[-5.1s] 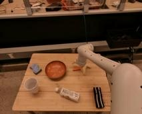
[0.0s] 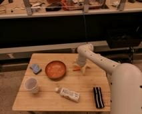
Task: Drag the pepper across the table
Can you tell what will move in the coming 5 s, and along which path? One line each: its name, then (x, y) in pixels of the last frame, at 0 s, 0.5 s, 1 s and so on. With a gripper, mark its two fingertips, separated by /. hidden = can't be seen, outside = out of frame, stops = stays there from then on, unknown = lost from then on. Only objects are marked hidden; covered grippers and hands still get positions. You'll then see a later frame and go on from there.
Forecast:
orange-red pepper: (81, 69) (81, 69) (81, 69) (81, 69) (81, 69) (81, 68) (81, 69) (81, 69) (82, 70) (83, 72) (84, 74)
robot's right gripper: (82, 74)/(73, 65) (82, 74)/(73, 65) (82, 73)/(74, 65) (83, 73)/(75, 65) (83, 72)/(76, 65) (84, 73)/(77, 66) (83, 72)/(78, 68) (84, 72)/(79, 67) (84, 73)/(79, 68) (85, 76)/(80, 71) (86, 78)/(81, 73)

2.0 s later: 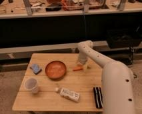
orange-red pepper: (81, 69) (81, 68) (81, 69) (81, 69) (82, 70) (83, 72) (84, 74) (84, 75) (85, 75) (86, 76) (87, 76)
robot's right gripper: (83, 72)/(76, 65) (84, 73)/(77, 66) (83, 72)/(78, 68) (84, 72)/(79, 67) (84, 73)/(79, 68) (85, 76)/(80, 71) (86, 78)/(81, 73) (87, 79)/(82, 74) (87, 79)/(82, 74) (89, 81)/(83, 75) (89, 81)/(84, 75)

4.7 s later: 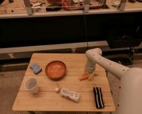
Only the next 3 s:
orange-red pepper: (87, 76) (88, 77) (89, 77) (90, 79) (93, 80) (95, 81) (94, 79)
robot's right gripper: (89, 81)/(84, 75) (90, 82)/(84, 75) (90, 81)/(85, 76) (90, 80)/(88, 77) (95, 82)/(93, 79) (95, 82)/(92, 79) (94, 79)/(93, 78)

